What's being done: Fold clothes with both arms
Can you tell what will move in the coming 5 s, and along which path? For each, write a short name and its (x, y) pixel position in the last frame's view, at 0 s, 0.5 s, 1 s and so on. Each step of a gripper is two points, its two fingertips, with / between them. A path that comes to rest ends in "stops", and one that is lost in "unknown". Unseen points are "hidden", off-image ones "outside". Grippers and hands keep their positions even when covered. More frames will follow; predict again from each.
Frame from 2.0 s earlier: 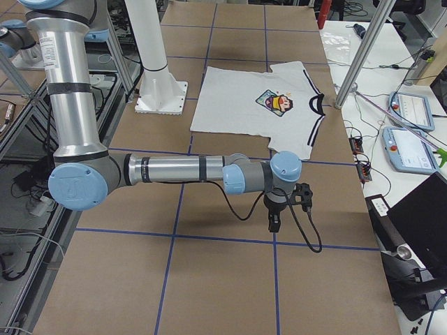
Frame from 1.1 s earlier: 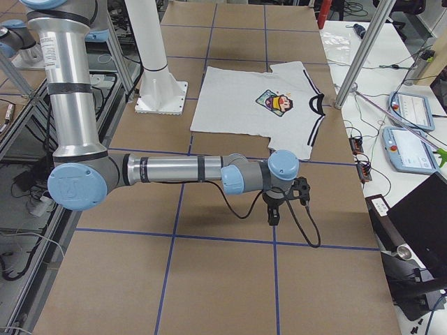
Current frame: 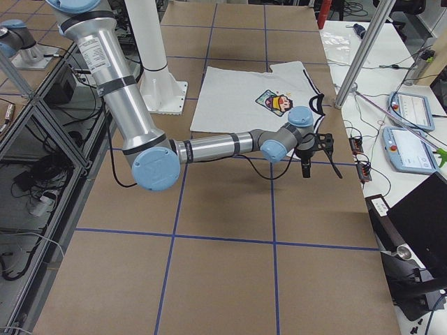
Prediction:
robot's left gripper: outside outside outside outside outside outside outside outside outside (278, 11)/(274, 14) (280, 34)/(277, 37)
robot's right gripper: (306, 160)/(307, 177) (312, 148)/(310, 164) (309, 147)/(307, 162) (310, 152)/(308, 162) (309, 156)/(309, 156) (308, 136)/(308, 136) (309, 121)/(309, 121) (310, 119)/(310, 119) (309, 118)/(309, 122) (308, 107)/(305, 120) (292, 101)/(289, 117)

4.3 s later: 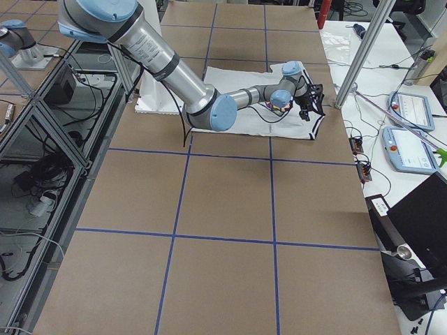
robot's left gripper: outside/(268, 4) (278, 25)/(275, 28) (286, 42)/(284, 46) (293, 55)/(294, 61) (295, 61)/(296, 65) (296, 63)/(297, 67) (298, 66)/(298, 66) (295, 73)/(295, 73) (293, 81)/(293, 81) (300, 80)/(300, 80) (301, 78)/(302, 80)
robot's right gripper: (310, 112)/(308, 121) (300, 104)/(297, 119) (284, 98)/(281, 115) (279, 96)/(277, 114) (279, 98)/(276, 116) stops

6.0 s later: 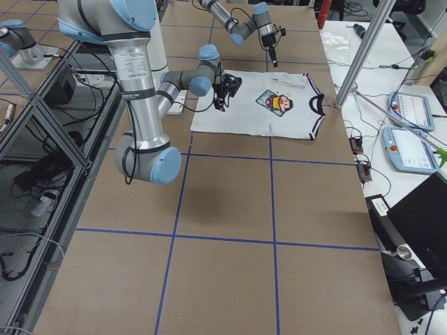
robot's left gripper: (276, 67)/(276, 68) (268, 63)/(269, 64) (266, 62)/(267, 63) (266, 62)/(267, 63) (266, 62)/(267, 63) (267, 62)/(267, 63) (267, 62)/(267, 63) (255, 56)/(257, 57) (227, 46)/(229, 48) (211, 55)/(214, 59) (211, 65)/(214, 69)
robot's right gripper: (232, 98)/(224, 111) (208, 104)/(198, 115) (203, 113)/(192, 123) (201, 121)/(190, 130) (200, 124)/(189, 133) (197, 126)/(191, 130) (192, 127)/(191, 127) (194, 122)/(194, 122) (192, 122)/(192, 122) stops

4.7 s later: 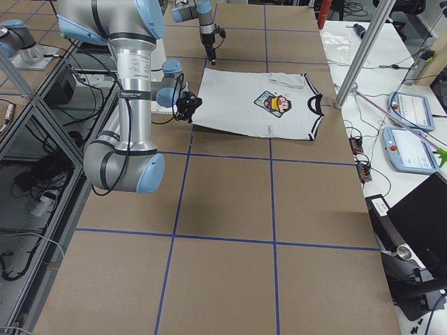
white printed T-shirt: (257, 104) (257, 104) (257, 104) (257, 104) (253, 103) (250, 102) (247, 101) (257, 102) (266, 103) (274, 103) (276, 104)
robot's left gripper: (210, 62)/(213, 66) (210, 66)/(213, 70) (208, 67)/(211, 71) (205, 69)/(207, 72) (204, 70)/(205, 72) (203, 68)/(203, 68) (192, 62)/(192, 62) (213, 55)/(213, 55) (255, 56)/(255, 56) (277, 59)/(277, 60) (283, 67)/(283, 67)
robot's right gripper: (190, 123)/(190, 123) (190, 123)/(190, 123) (190, 122)/(190, 123) (190, 122)/(189, 123) (190, 122)/(189, 123) (189, 121)/(189, 121) (185, 113)/(185, 113) (206, 109)/(206, 109) (254, 115)/(253, 115) (286, 123)/(286, 123) (296, 129)/(296, 130)

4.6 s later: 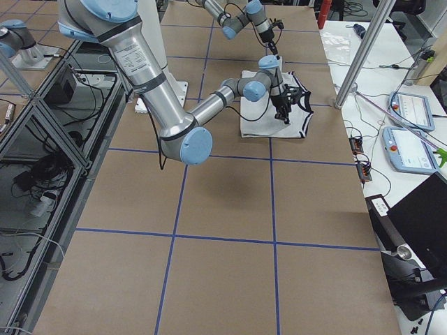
white printed T-shirt: (275, 103) (276, 105) (278, 106) (278, 106) (278, 106) (278, 106) (278, 106) (275, 107) (255, 110) (238, 112) (231, 112)
robot's left gripper: (278, 60)/(278, 60) (284, 67)/(284, 68) (288, 67)/(289, 68) (289, 66)/(289, 68) (289, 66)/(290, 67) (290, 65)/(290, 67) (290, 65)/(291, 66) (290, 64)/(290, 66) (279, 65)/(279, 66) (261, 62)/(262, 62) (247, 67)/(250, 68)
robot's right gripper: (288, 124)/(288, 124) (297, 130)/(297, 130) (306, 126)/(304, 129) (298, 117)/(292, 130) (272, 125)/(263, 138) (262, 130)/(252, 142) (256, 134)/(252, 139) (249, 133)/(249, 134) (214, 121)/(214, 121) (181, 104)/(180, 105) (199, 100)/(190, 109)

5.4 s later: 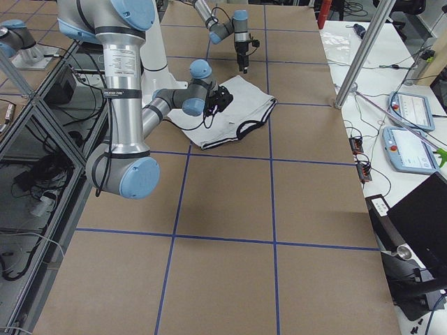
white printed T-shirt: (224, 112) (224, 112) (229, 111) (238, 108) (246, 105) (251, 105) (255, 105) stops
robot's left gripper: (241, 73)/(244, 75) (237, 76)/(240, 78) (237, 77)/(239, 79) (241, 76)/(241, 76) (269, 75)/(269, 75) (295, 79)/(295, 79) (296, 76)/(299, 78) (292, 73)/(296, 75) stops
robot's right gripper: (226, 103)/(214, 116) (234, 104)/(222, 118) (236, 105)/(225, 118) (240, 106)/(229, 119) (244, 102)/(233, 116) (242, 96)/(232, 110) (230, 98)/(220, 112) (211, 105)/(200, 117) (210, 106)/(199, 117) (213, 108)/(203, 118) (212, 110)/(206, 117)

